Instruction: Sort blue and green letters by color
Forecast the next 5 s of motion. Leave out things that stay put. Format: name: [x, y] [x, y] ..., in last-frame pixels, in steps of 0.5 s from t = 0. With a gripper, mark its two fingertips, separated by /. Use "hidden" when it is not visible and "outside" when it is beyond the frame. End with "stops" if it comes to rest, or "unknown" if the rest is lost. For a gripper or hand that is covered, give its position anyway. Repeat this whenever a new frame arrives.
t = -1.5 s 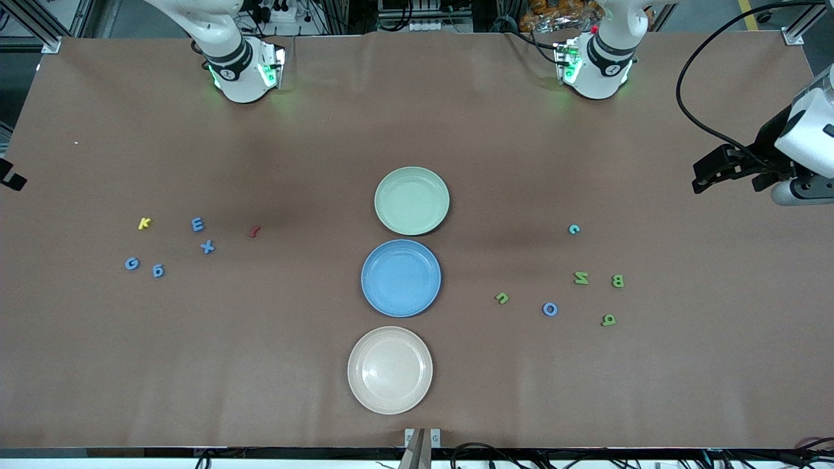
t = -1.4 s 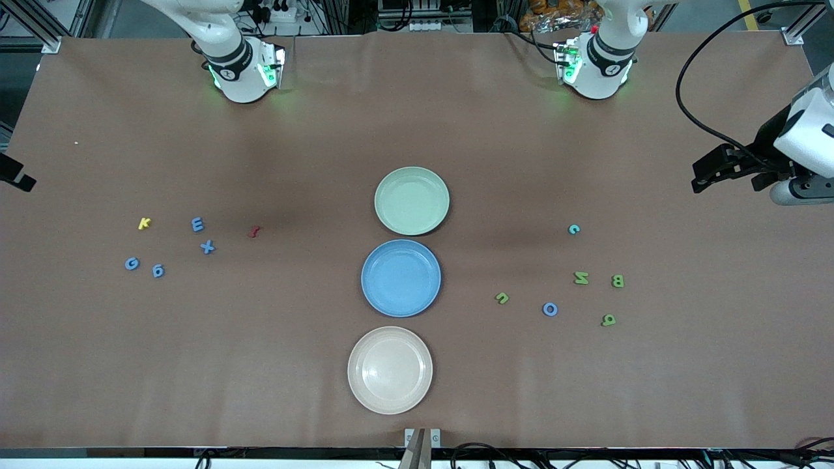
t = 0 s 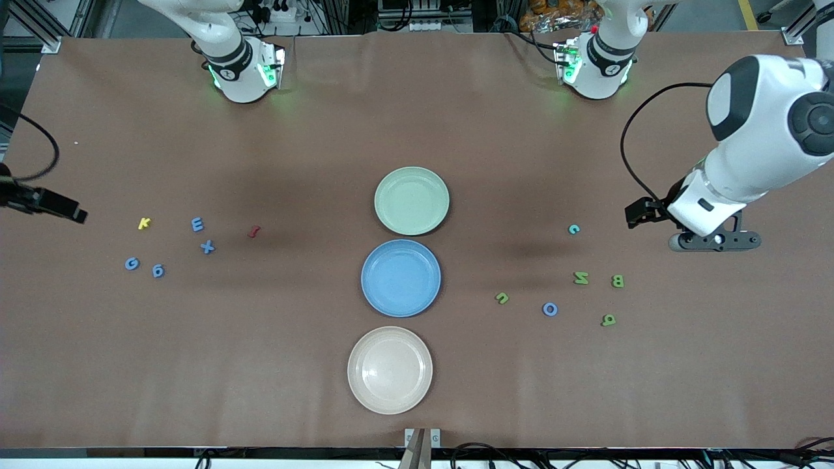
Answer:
blue letter E: [198, 224] [198, 224] [198, 224] [198, 224] [198, 224] [198, 225] [196, 226] [206, 234] [225, 249] [255, 261] [314, 270]
robot's left gripper: [630, 226]/[675, 225] [610, 235]/[650, 235] [593, 241]/[629, 242] [582, 253]/[610, 254] [576, 264]/[601, 265] [577, 272]/[601, 274] [572, 277]/[595, 279] [576, 281]/[589, 282] [538, 264]/[551, 264] [470, 229]/[482, 227] [424, 205]/[436, 203]
robot's right gripper: [39, 211]/[85, 219] [101, 252]/[140, 259] [157, 243]/[191, 243] [169, 231]/[201, 220] [176, 227]/[207, 214] [178, 230]/[208, 217] [190, 230]/[202, 225] [187, 230]/[196, 226] [196, 241]/[206, 240] [252, 264]/[262, 265] [321, 282]/[331, 283]

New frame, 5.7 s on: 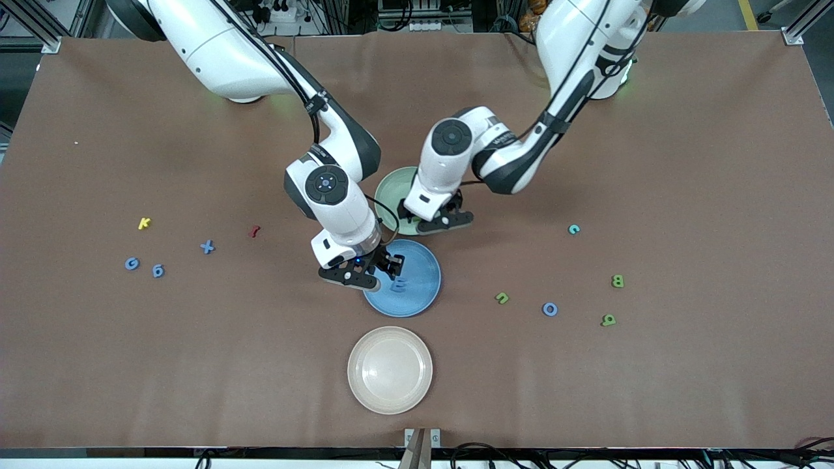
blue letter X: [207, 246] [207, 246] hidden [207, 246] [207, 246] [207, 246] hidden hidden [225, 255] [281, 259] [335, 263]
green letter u: [502, 298] [502, 298] [502, 298] hidden hidden hidden hidden hidden hidden hidden [408, 190]
robot's left gripper: [409, 220]/[441, 213] [461, 259]/[493, 264] [495, 281]/[515, 296] [490, 285]/[507, 299] [498, 292]/[513, 306] [494, 293]/[508, 306] [496, 298]/[504, 305] [482, 270]/[490, 275] [436, 210]/[445, 213] [407, 187]/[425, 190] [442, 229]/[478, 231]
robot's right gripper: [375, 273]/[393, 277] [326, 279]/[360, 289] [227, 293]/[261, 306] [167, 276]/[196, 295] [180, 252]/[202, 273] [194, 241]/[213, 264] [202, 238]/[217, 256] [205, 244]/[213, 251] [200, 255]/[210, 261] [250, 268]/[263, 272] [327, 262]/[341, 262]

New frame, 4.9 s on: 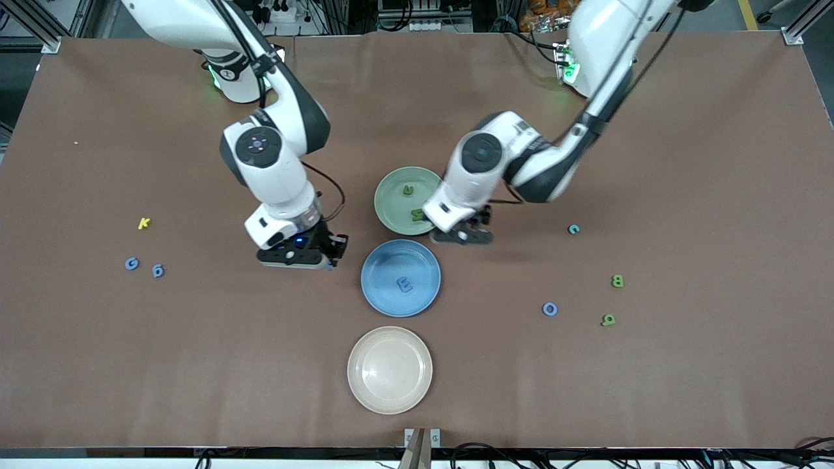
blue letter X: [331, 262] [365, 274] [388, 285] stops
robot's left gripper: [432, 222]/[468, 224] [524, 269]/[560, 271] [589, 290]/[625, 299] [605, 296]/[631, 317] [616, 305]/[636, 328] [611, 310]/[629, 332] [604, 313]/[620, 334] [605, 317]/[615, 331] [607, 321]/[614, 330] [584, 318]/[592, 326] [521, 272]/[531, 276]
robot's right gripper: [319, 263]/[333, 263] [383, 262]/[396, 261] [375, 272]/[404, 270] [311, 283]/[348, 286] [196, 297]/[233, 297] [128, 272]/[166, 266] [132, 266]/[167, 257] [135, 271]/[169, 261] [148, 278]/[173, 270] [152, 277]/[162, 274] [157, 281]/[166, 279]

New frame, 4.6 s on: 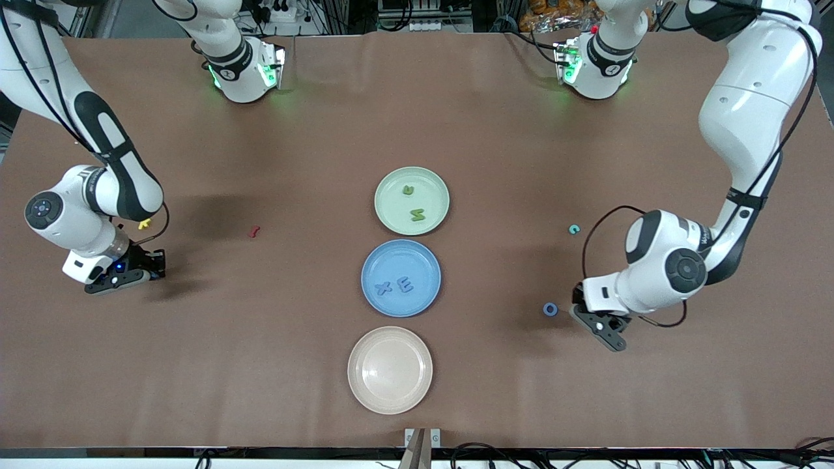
robot's left gripper: [577, 313]/[585, 321] [513, 265]/[524, 269] [440, 214]/[450, 215] [413, 198]/[430, 197] [459, 228]/[495, 230] [548, 247]/[581, 253] [585, 257]/[612, 259] [599, 263]/[624, 264] [607, 269]/[632, 270] [613, 275]/[636, 276] [610, 277]/[630, 278]
robot's right gripper: [152, 277]/[162, 274] [162, 283]/[172, 282] [238, 296]/[248, 297] [326, 295]/[335, 298] [378, 277]/[387, 281] [365, 275]/[391, 286] [280, 291]/[313, 304] [175, 294]/[209, 301] [113, 274]/[149, 270] [100, 259]/[135, 254] [112, 263]/[147, 258]

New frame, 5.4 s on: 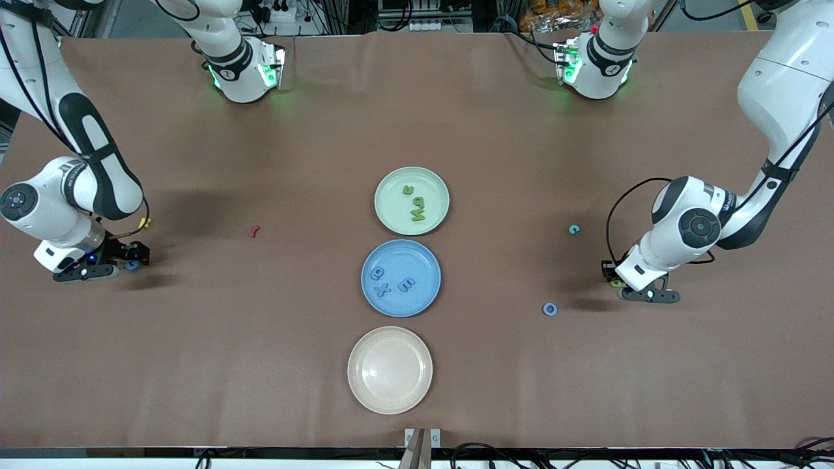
blue capital letter G: [132, 263] [126, 265] [126, 266] [121, 268] hidden hidden hidden [396, 284] stops
green letter B: [616, 280] [615, 283] hidden hidden hidden [395, 202] stops
robot's left gripper: [610, 279]/[622, 280] [611, 280]/[620, 281] [551, 266]/[560, 265] [475, 229]/[484, 227] [414, 187]/[424, 186] [408, 201]/[439, 196] [452, 244]/[491, 244] [529, 278]/[570, 279] [570, 286]/[613, 287] [614, 283]/[660, 284] [681, 244]/[732, 240]
robot's right gripper: [116, 266]/[146, 262] [122, 266]/[136, 264] [122, 266]/[136, 265] [117, 267]/[131, 267] [141, 281]/[154, 283] [227, 300]/[239, 304] [327, 293]/[339, 298] [379, 283]/[392, 288] [358, 282]/[389, 294] [262, 300]/[297, 311] [121, 289]/[162, 296]

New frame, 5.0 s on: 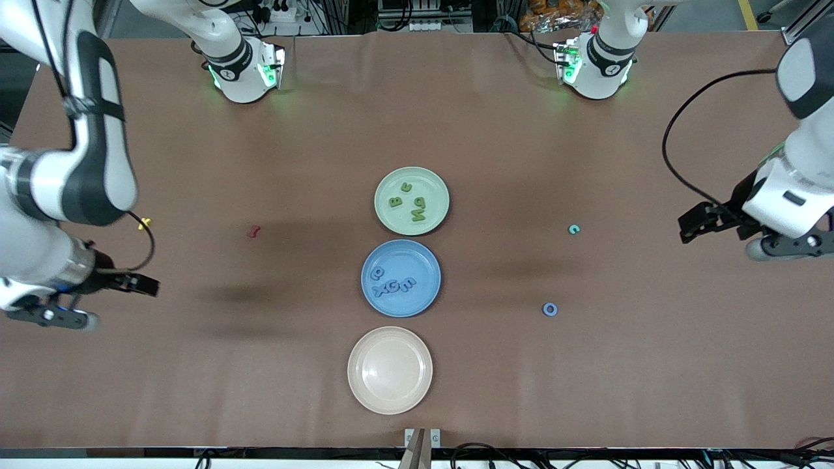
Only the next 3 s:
robot's left gripper: [684, 241]/[736, 237] [700, 224]/[754, 219] [714, 215]/[769, 209] [714, 213]/[769, 208] [710, 204]/[765, 201] [706, 198]/[762, 199] [706, 198]/[762, 199]
robot's right gripper: [113, 285]/[156, 292] [42, 217]/[89, 226] outside/[43, 165] [8, 175]/[60, 182] [13, 176]/[66, 182] [16, 176]/[69, 183] [28, 178]/[81, 183]

